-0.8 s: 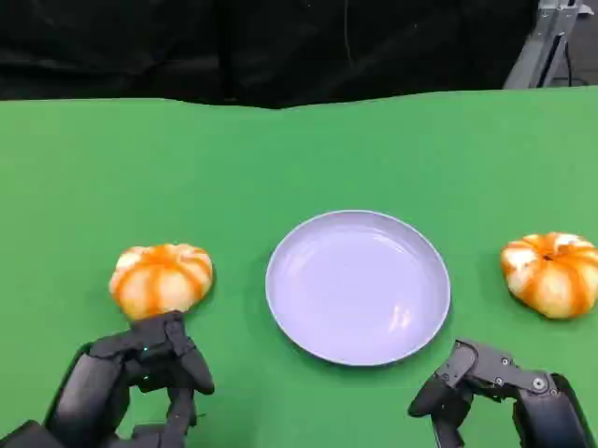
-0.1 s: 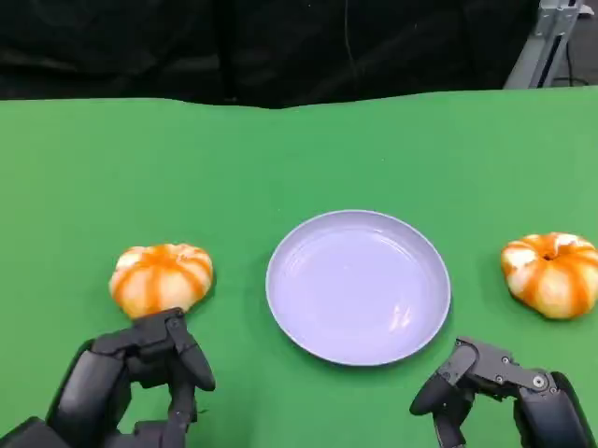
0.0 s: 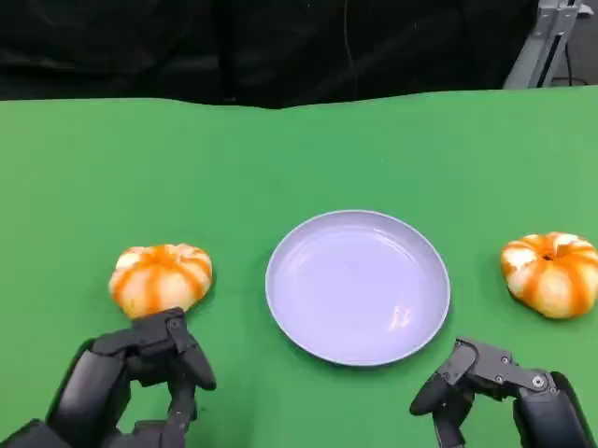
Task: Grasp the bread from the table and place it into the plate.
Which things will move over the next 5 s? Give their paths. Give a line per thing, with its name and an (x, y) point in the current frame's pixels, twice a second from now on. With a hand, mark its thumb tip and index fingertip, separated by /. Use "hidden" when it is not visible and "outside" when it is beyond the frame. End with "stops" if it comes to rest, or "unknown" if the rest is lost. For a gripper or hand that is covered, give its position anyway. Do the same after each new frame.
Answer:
orange striped bread bun: (161, 283) (161, 283) (161, 283) (161, 283) (161, 283) (217, 230) (292, 231) (333, 242) (339, 290) (341, 309) (341, 309)
left robot hand: (192, 385)/(212, 387) (185, 360)/(200, 276) (174, 315)/(187, 214) (172, 311)/(180, 245) (170, 308)/(179, 258) (227, 258)/(235, 209) (297, 264)/(310, 212) (337, 273)/(351, 221) (337, 295)/(361, 201) (313, 298)/(333, 186) (261, 324)/(278, 250)
right robot hand: (441, 413)/(413, 412) (437, 412)/(409, 409) (435, 412)/(408, 408) (435, 412)/(407, 407) stops

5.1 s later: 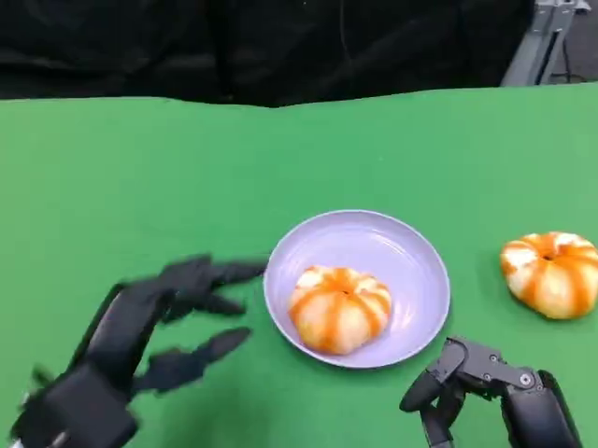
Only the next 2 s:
left robot hand: (249, 331)/(267, 267) (203, 377)/(221, 342) (193, 399)/(205, 366) (190, 410)/(200, 380) (191, 413)/(202, 383)
right robot hand: (430, 412)/(402, 408) (429, 413)/(401, 409) (437, 412)/(409, 408) (441, 413)/(414, 411) (442, 413)/(415, 411)

